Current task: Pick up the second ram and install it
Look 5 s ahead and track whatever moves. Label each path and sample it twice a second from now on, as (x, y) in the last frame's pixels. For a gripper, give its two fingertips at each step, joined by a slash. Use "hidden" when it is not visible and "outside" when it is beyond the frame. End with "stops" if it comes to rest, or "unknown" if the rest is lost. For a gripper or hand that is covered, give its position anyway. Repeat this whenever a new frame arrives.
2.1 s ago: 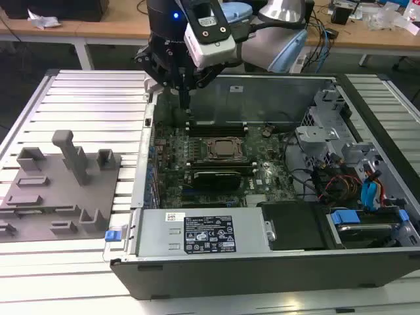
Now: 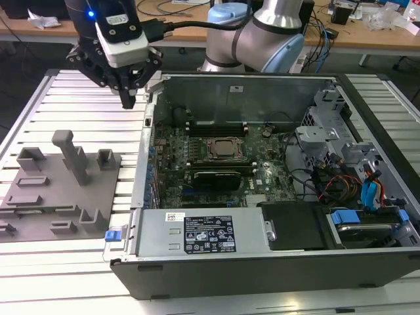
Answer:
gripper: (121, 110)/(120, 110) (108, 110)/(108, 110) (98, 110)/(98, 110) (84, 110)/(84, 110) (67, 110)/(67, 110) (42, 111)/(42, 111) (24, 117)/(24, 117) (7, 125)/(6, 124) (2, 126)/(1, 126) stops

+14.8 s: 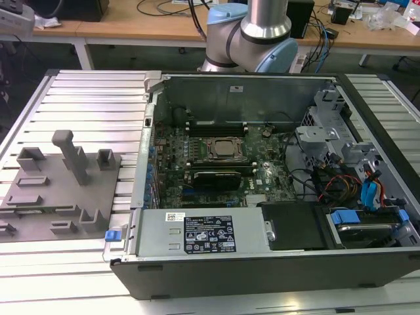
gripper: outside (0, 125)/outside (2, 128)/outside (4, 130)/outside (6, 132)/outside (8, 135)/outside (9, 137)/outside (11, 140)/(2, 153) (10, 143)/(2, 155) (11, 146)/(2, 159) (12, 148)/(4, 161)

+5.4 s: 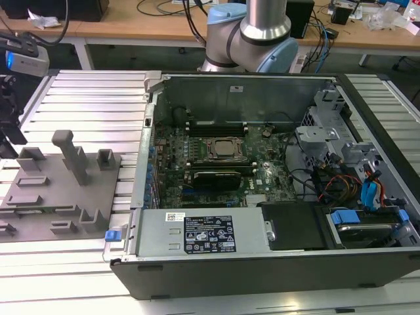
gripper: (13, 149)/(5, 162) (14, 150)/(6, 163) (15, 152)/(7, 164) (16, 153)/(8, 165) (17, 154)/(9, 167) (19, 156)/(11, 169) (21, 159)/(13, 171) (23, 161)/(15, 174) (25, 164)/(17, 176) (26, 165)/(19, 178) (28, 168)/(21, 180)

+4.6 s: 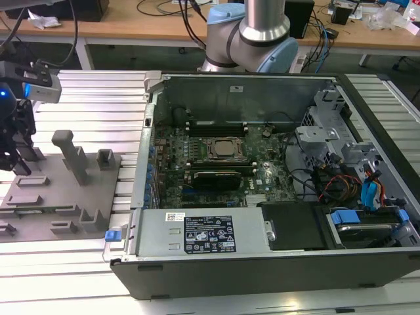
gripper: (26, 166)/(19, 178) (28, 168)/(21, 180) (29, 170)/(22, 182) (31, 171)/(24, 184) (34, 176)/(27, 188) (35, 177)/(29, 189) (36, 179)/(30, 191) (37, 183)/(30, 195) (36, 188)/(30, 200) (38, 190)/(32, 202) (39, 192)/(33, 204)

